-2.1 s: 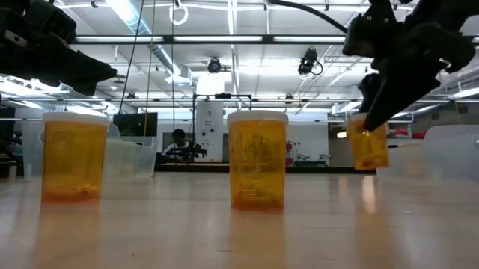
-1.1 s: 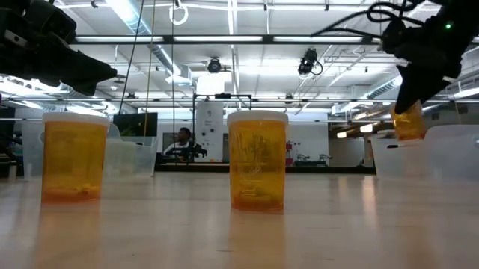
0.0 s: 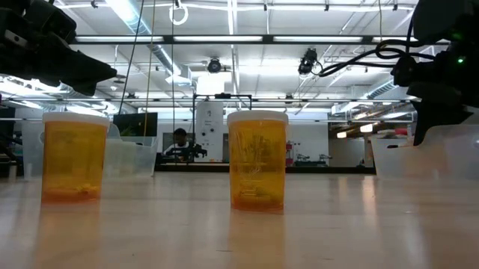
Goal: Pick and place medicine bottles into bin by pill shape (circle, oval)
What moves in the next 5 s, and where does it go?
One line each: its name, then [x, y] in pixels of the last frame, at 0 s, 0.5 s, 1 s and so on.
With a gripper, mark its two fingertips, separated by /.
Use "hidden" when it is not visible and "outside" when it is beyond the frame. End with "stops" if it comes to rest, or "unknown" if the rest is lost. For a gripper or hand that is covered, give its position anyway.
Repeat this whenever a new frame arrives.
amber pill bottle with white cap: [257, 161] [257, 161] [257, 161] [257, 161] [257, 161] [257, 161] [257, 161] [257, 161] [256, 160] [276, 141] [320, 102]
robot's right gripper: [418, 148]/[429, 145] [408, 136]/[418, 134] [370, 116]/[371, 122] [353, 127]/[342, 133] [307, 77]/[291, 93] [287, 82]/[267, 102] [269, 68]/[251, 96] [243, 123]/[227, 129] [255, 141]/[244, 141] [277, 130]/[269, 127] [313, 90]/[310, 95]

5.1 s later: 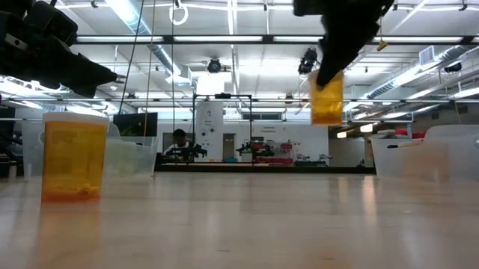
amber pill bottle with white cap: [326, 97] [368, 90] [416, 94] [451, 109] [469, 126] [473, 132] [477, 138] [478, 145] [478, 149] stops
robot's right gripper: [321, 86]/[319, 92] [361, 79]/[363, 87] [403, 90]/[411, 93] [446, 105]/[456, 101] [457, 130]/[469, 126] [454, 129]/[468, 126] [454, 131]/[474, 128] [462, 136]/outside [463, 138]/outside [465, 138]/outside [425, 112]/[441, 114]

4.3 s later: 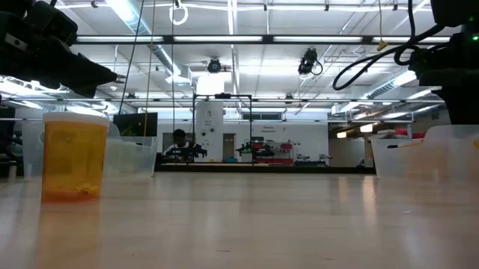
amber pill bottle with white cap: [73, 157] [73, 157] [73, 157] [73, 157] [73, 157] [73, 157] [73, 157] [73, 157] [73, 157] [87, 157] [102, 150]
robot's right gripper: [464, 138]/outside [447, 120]/[467, 118] [403, 124]/[416, 126] [350, 126]/[358, 131] [278, 116]/[287, 121] [214, 120]/[226, 126] [117, 87]/[139, 100] [53, 81]/[89, 94] [47, 120]/[86, 126] [67, 132]/[95, 135] [98, 132]/[119, 134]

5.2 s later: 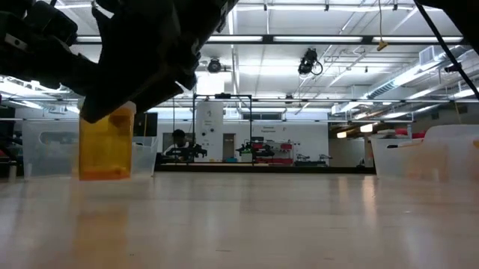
amber pill bottle with white cap: [106, 139] [135, 118] [194, 109] [273, 107] [341, 107] [364, 113] [387, 118] [390, 127] [395, 131] [400, 143] [403, 152]
robot's right gripper: [100, 119]/[121, 123] [129, 108]/[144, 113] [179, 62]/[185, 71] [261, 70]/[262, 79] [340, 92]/[345, 101] [374, 103]/[383, 108] [384, 111]/[396, 110] [381, 124]/[394, 119] [386, 126]/[399, 120] [391, 137]/[404, 130] [396, 149]/[411, 143]

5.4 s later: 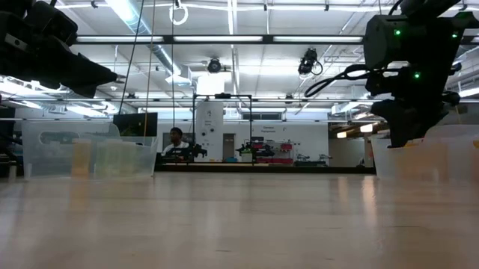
robot's right gripper: [396, 150]/[412, 144] [395, 141]/[410, 138] [381, 109]/[394, 115] [359, 71]/[365, 84] [354, 52]/[352, 65] [349, 43]/[344, 53] [353, 49]/[349, 55] [353, 59]/[350, 64] [353, 62]/[350, 66] [353, 68]/[350, 72] [355, 81]/[352, 84]

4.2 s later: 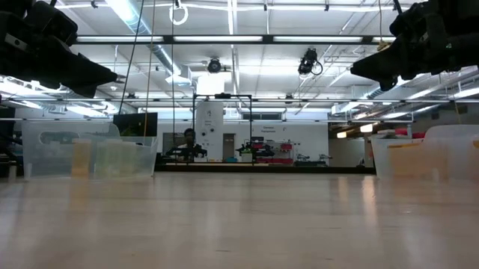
robot's left gripper: [115, 78]/[110, 75] [115, 78]/[110, 75] [115, 78]/[110, 75] [115, 78]/[110, 75] [116, 78]/[111, 74] [124, 61]/[121, 58] stops
robot's right gripper: [353, 67]/[350, 71] [353, 71]/[350, 75] [355, 82]/[352, 85] [353, 97]/[352, 99] [356, 99]/[355, 104] [355, 92]/[354, 97] [356, 101]/[357, 105] [357, 101]/[358, 105] [359, 81]/[360, 86] stops

